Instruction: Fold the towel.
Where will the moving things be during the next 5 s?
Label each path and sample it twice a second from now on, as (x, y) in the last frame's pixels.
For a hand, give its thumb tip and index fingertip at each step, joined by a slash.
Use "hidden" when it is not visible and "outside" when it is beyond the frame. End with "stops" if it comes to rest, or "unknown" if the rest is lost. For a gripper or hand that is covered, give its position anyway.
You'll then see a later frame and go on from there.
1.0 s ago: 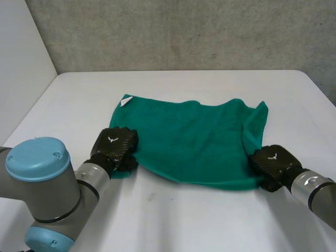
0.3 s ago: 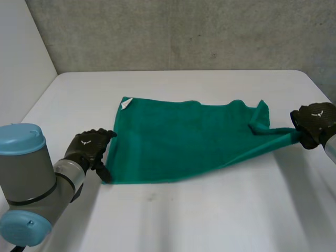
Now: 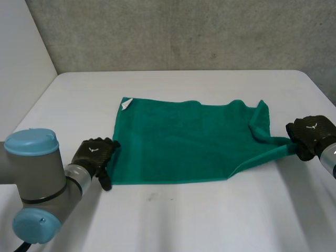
green towel: (191, 141) (192, 140) (197, 135) (185, 168) (177, 63) (176, 77) (182, 150) (177, 146) (178, 143) stops
left hand: (108, 188)/(118, 145) (113, 178)/(122, 141) (112, 140)/(117, 128) (62, 188)/(70, 171) (54, 30)/(52, 15) (74, 99)/(76, 87) (62, 178)/(68, 163) (70, 146)/(75, 131) (83, 148)/(87, 115) (96, 130)/(100, 94) (92, 119)/(93, 82)
right hand: (300, 154)/(292, 141) (298, 158)/(290, 144) (297, 158)/(289, 144) (312, 207)/(290, 188) (307, 24)/(304, 9) (269, 92)/(261, 76) (280, 180)/(260, 164) (260, 141)/(244, 128) (242, 133)/(229, 113) (235, 126)/(222, 100) (241, 122)/(233, 91)

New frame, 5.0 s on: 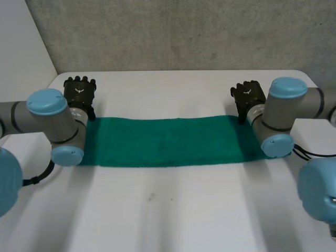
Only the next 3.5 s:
green towel: (178, 141) (178, 141) (201, 143) (197, 146) (183, 149) (188, 149) (181, 151) (175, 153)
left hand: (92, 119)/(93, 82) (89, 146)/(92, 104) (89, 151)/(92, 108) (85, 150)/(88, 104) (129, 138)/(135, 89) (145, 161)/(144, 121) (143, 146)/(144, 100) (141, 134)/(144, 84)
right hand: (241, 122)/(233, 91) (277, 151)/(267, 122) (286, 140)/(283, 127) (201, 114)/(188, 99) (185, 152)/(164, 113) (236, 163)/(231, 148) (209, 160)/(196, 128) (187, 157)/(167, 112)

